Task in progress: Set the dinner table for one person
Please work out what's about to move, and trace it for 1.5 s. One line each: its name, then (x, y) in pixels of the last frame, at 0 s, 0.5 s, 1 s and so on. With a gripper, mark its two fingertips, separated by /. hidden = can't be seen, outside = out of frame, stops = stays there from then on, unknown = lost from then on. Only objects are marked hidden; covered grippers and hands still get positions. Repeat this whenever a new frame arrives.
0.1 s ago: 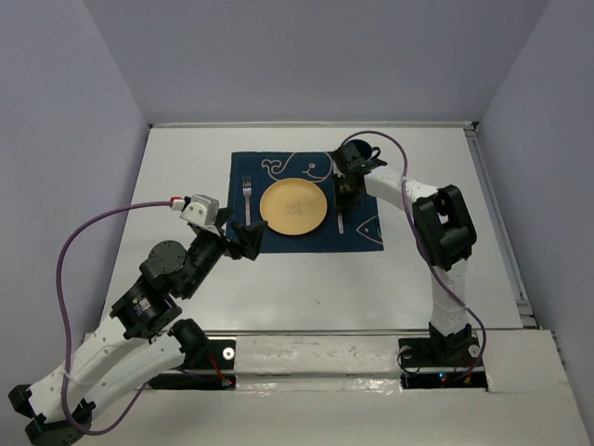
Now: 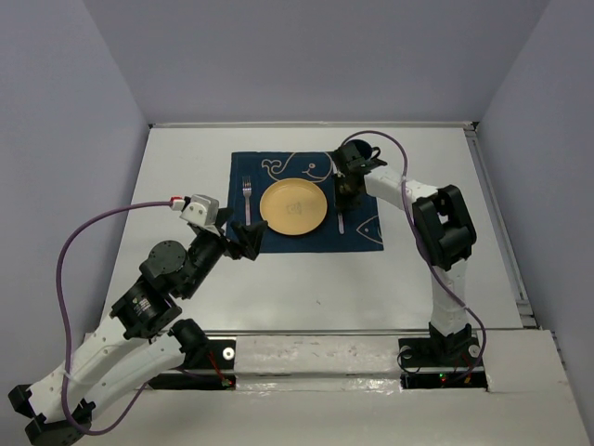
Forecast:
robot's left gripper: (234, 209)/(266, 221) (233, 208)/(265, 220) (222, 204)/(256, 211) (215, 189)/(250, 195)
robot's right gripper: (337, 211)/(340, 211) (333, 210)/(344, 210) (341, 181)/(366, 173) (392, 192)/(421, 184)

